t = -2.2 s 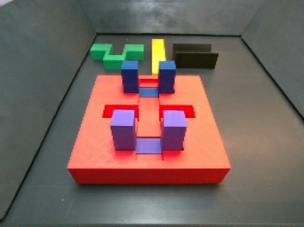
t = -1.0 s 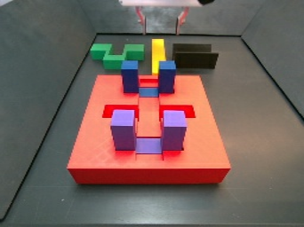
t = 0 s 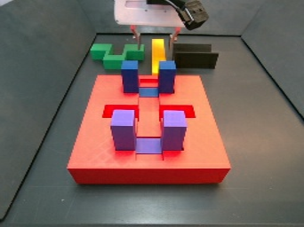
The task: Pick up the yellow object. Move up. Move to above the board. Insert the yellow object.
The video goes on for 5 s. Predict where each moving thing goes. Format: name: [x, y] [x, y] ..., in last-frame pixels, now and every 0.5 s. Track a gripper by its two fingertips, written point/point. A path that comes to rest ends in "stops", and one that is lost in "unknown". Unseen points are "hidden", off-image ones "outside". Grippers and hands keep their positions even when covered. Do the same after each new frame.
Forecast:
yellow bar: [159, 56] [158, 56] [158, 56] [158, 56] [157, 56] [157, 56] [155, 56] [153, 56] [153, 55] [153, 55] [153, 49]
gripper: [169, 50]/[140, 49] [168, 53]/[139, 52] [166, 57]/[138, 55] [164, 59]/[137, 57] [168, 60]/[140, 58] [168, 60]/[141, 58] [167, 62]/[139, 60] [158, 61]/[146, 60] [159, 60]/[147, 59] [159, 59]/[147, 59] [160, 53]/[147, 53]

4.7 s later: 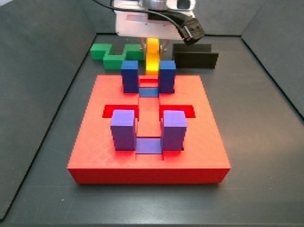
yellow bar: [152, 55] [154, 45] [155, 14] hidden hidden hidden hidden [146, 7] [146, 25] [147, 54] [146, 76]
gripper: [158, 60]/[146, 59] [160, 45]/[147, 44] outside outside outside outside outside outside [162, 34]/[136, 34] [160, 57]/[136, 56] [158, 69]/[134, 68]

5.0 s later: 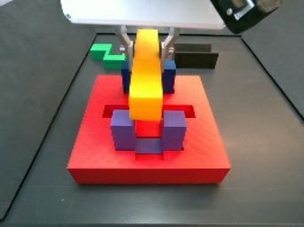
yellow bar: [146, 76] [149, 82] [150, 85] [148, 86] [146, 88] [156, 90] [156, 91] [155, 100] [153, 107] [152, 112] [151, 113]
gripper: [158, 69]/[134, 68] [158, 75]/[135, 75] [159, 78]/[136, 78] [159, 79]/[136, 78] [156, 80]/[133, 79] [165, 82]/[142, 81] [165, 83]/[142, 83] [163, 92]/[141, 91] [161, 100]/[140, 100] [160, 106]/[140, 106] [160, 108]/[139, 108]

